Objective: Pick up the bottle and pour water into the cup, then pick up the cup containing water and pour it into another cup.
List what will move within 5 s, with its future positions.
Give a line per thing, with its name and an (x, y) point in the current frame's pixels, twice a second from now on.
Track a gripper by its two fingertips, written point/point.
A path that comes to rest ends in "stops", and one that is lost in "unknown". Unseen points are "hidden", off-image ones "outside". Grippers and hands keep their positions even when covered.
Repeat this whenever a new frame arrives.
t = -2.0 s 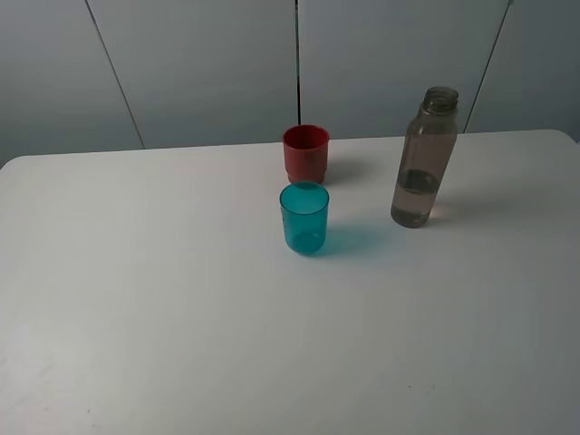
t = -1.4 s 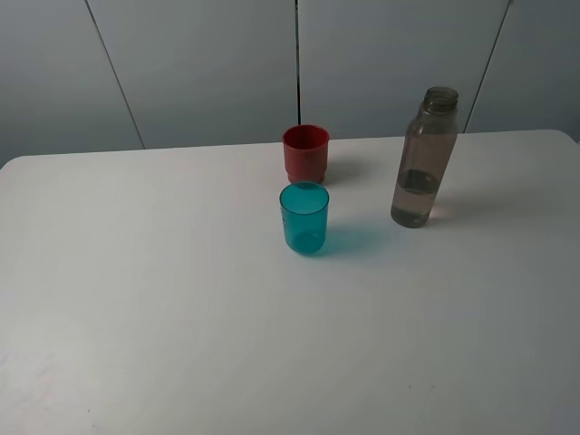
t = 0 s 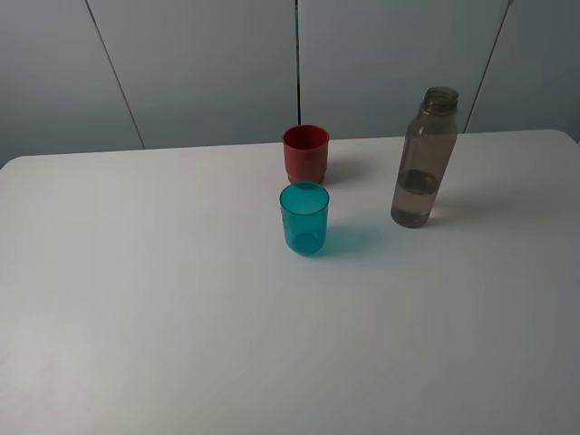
smoky transparent bottle: (425, 157) (425, 157) (425, 157) (425, 157) (425, 157) (425, 157) (425, 157) (425, 156) (424, 156) (423, 155) (421, 135)
black robot gripper: outside (477, 83)/(507, 67) (458, 113)/(487, 99) (440, 143)/(468, 131) (422, 165)/(450, 155) (406, 161)/(436, 149) (391, 162)/(425, 146) (391, 160)/(420, 145) (391, 160)/(419, 146) (389, 161)/(417, 146) (389, 153)/(413, 135)

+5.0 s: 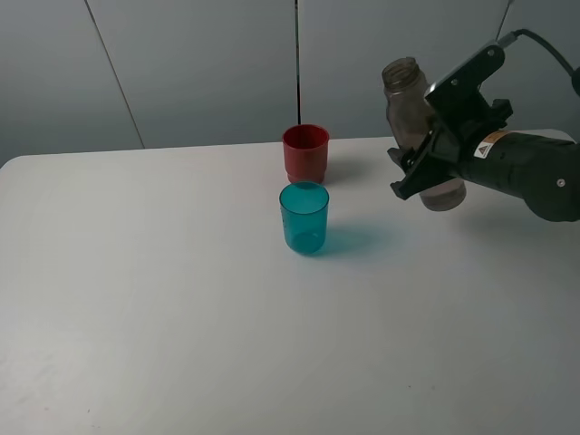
smoky transparent bottle: (421, 135) (395, 148) (385, 156) (388, 148) (394, 135) (394, 130) (393, 125) (388, 123) (379, 122) (375, 121) (373, 120)
black robot gripper: (389, 153)/(413, 135) (370, 170)/(391, 146) (366, 179)/(382, 149) (374, 174)/(384, 141) (382, 165)/(384, 132) (382, 161)/(384, 129) (381, 156)/(383, 124) (379, 156)/(378, 124) (374, 155)/(371, 123) (371, 154)/(367, 122) (369, 153)/(365, 122)

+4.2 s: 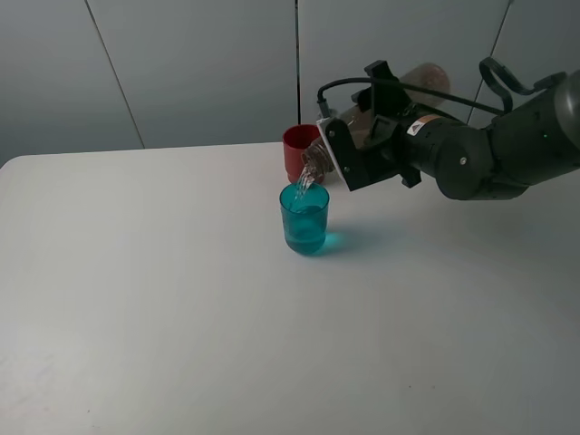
smoky transparent bottle: (376, 121) (374, 121) (372, 120) (370, 119) (370, 127) (370, 132) (388, 117) (410, 102) (414, 135) (415, 149) (417, 152)
black robot gripper: (372, 154)/(368, 122) (370, 153)/(366, 122) (369, 153)/(364, 122) (367, 152)/(363, 121) (366, 159)/(362, 128) (360, 159)/(366, 128) (364, 137)/(383, 113) (373, 116)/(403, 101) (379, 144)/(408, 128) (379, 156)/(410, 140) (378, 136)/(416, 122)

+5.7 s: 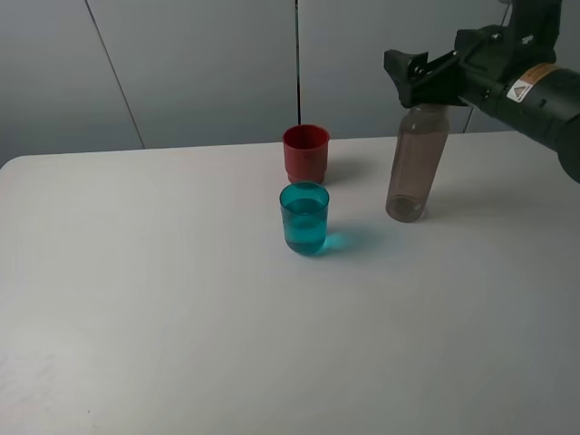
black robot gripper: (385, 58)/(429, 50) (366, 133)/(413, 117) (350, 202)/(395, 171) (329, 260)/(366, 212) (316, 251)/(349, 207) (304, 241)/(333, 201) (286, 237)/(313, 197) (272, 224)/(302, 185) (268, 221)/(299, 183) (266, 226)/(296, 186) (271, 223)/(297, 188)

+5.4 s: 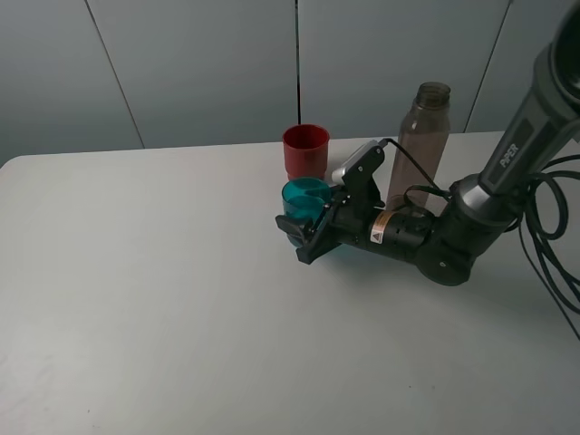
teal transparent cup: (306, 213) (307, 178) (304, 138) (305, 94) (310, 76) (312, 84) (310, 71) (340, 43) (363, 37) (361, 53) (356, 59)
black robot gripper: (275, 219)/(298, 189) (276, 184)/(299, 159) (271, 142)/(295, 121) (271, 97)/(296, 80) (278, 82)/(302, 65) (282, 94)/(304, 74) (279, 79)/(302, 61) (308, 48)/(332, 32) (332, 42)/(355, 26) (332, 64)/(354, 44) (329, 74)/(349, 52)

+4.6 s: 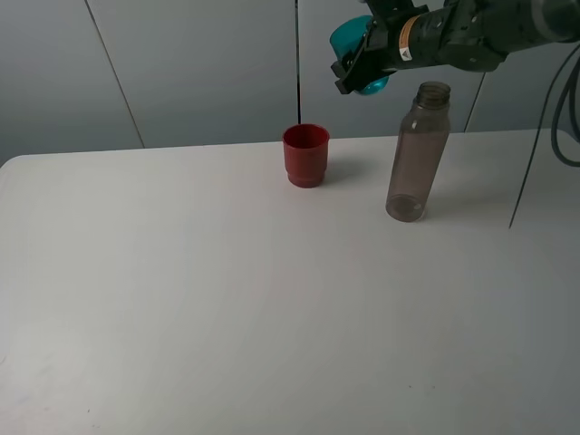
teal transparent cup: (361, 55) (355, 60) (347, 66) (344, 71) (343, 69) (343, 70) (343, 69) (341, 70) (343, 69) (345, 65) (345, 58)
black robot gripper: (332, 67)/(353, 47) (329, 75)/(349, 52) (322, 84)/(341, 60) (321, 92)/(338, 64) (321, 92)/(337, 64) (322, 93)/(337, 63) (324, 94)/(336, 64) (323, 96)/(334, 65) (327, 97)/(335, 65) (330, 94)/(338, 62) (332, 87)/(338, 55)

